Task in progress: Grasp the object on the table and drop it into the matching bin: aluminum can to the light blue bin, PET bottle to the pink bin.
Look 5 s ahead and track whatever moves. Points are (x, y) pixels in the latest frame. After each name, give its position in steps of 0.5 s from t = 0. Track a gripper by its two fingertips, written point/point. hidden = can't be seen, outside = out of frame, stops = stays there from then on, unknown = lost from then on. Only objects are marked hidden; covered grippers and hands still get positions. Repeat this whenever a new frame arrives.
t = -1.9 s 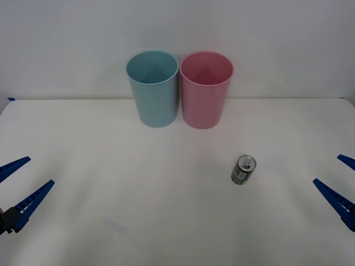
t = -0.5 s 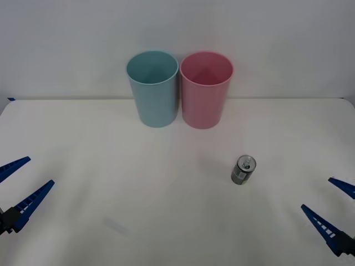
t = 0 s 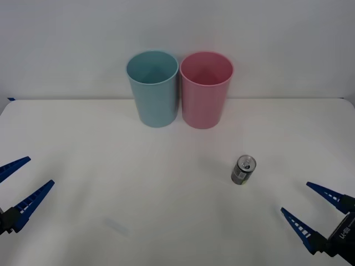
black and silver aluminum can: (243, 170) (243, 170) (243, 170) (243, 170) (243, 170) (243, 170) (243, 170) (243, 168) (250, 165) (257, 158) (247, 136)
robot's right gripper: (284, 210)/(307, 186) (265, 203)/(288, 182) (250, 195)/(273, 175) (238, 185)/(261, 167) (227, 177)/(249, 160) (223, 175)/(246, 158) (230, 168)/(238, 162) (233, 165)/(235, 163) (241, 162)/(243, 160) (250, 156)/(252, 155) (243, 139)/(244, 137)

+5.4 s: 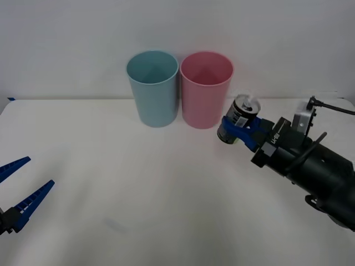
black and silver aluminum can: (239, 119) (216, 87) (196, 58) (173, 37) (161, 32) (152, 30) (148, 30) (160, 82) hidden hidden hidden
robot's right gripper: (226, 117)/(228, 115) (202, 82)/(204, 80) (184, 56)/(186, 54) (163, 35)/(165, 33) (147, 26)/(150, 25) (143, 27)/(145, 26) (139, 30)/(148, 26) (128, 34)/(157, 22) (127, 34)/(157, 22) (132, 39)/(161, 24) (151, 64)/(177, 43)

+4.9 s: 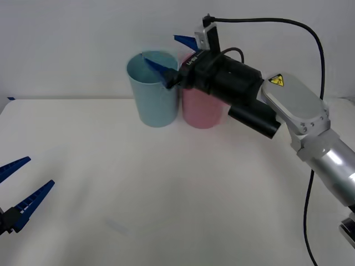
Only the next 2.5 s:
robot's right gripper: (148, 60)/(174, 39) (177, 94)/(200, 69) (213, 128)/(231, 98) (250, 151)/(266, 120) (283, 170)/(301, 140) (299, 183)/(317, 154)

